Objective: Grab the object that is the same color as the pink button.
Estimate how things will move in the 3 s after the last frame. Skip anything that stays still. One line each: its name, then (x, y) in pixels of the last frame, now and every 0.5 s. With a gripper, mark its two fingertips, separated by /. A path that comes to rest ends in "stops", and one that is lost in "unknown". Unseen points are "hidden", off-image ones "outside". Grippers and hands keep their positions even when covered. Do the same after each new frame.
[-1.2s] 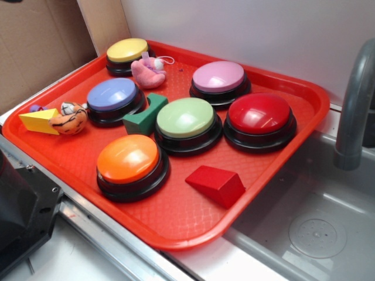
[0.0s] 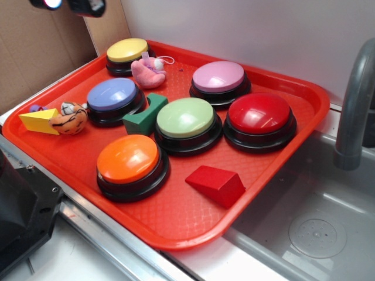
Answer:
pink plush toy: (149, 73) (149, 73) (149, 73) (150, 73) (151, 67) (147, 51) (135, 34)
robot's right gripper: (57, 12)/(93, 17) (89, 31)/(127, 31) (113, 55)/(150, 55) (132, 75)/(169, 76) (140, 77)/(166, 77) (139, 52)/(158, 52) (115, 41)/(132, 42)

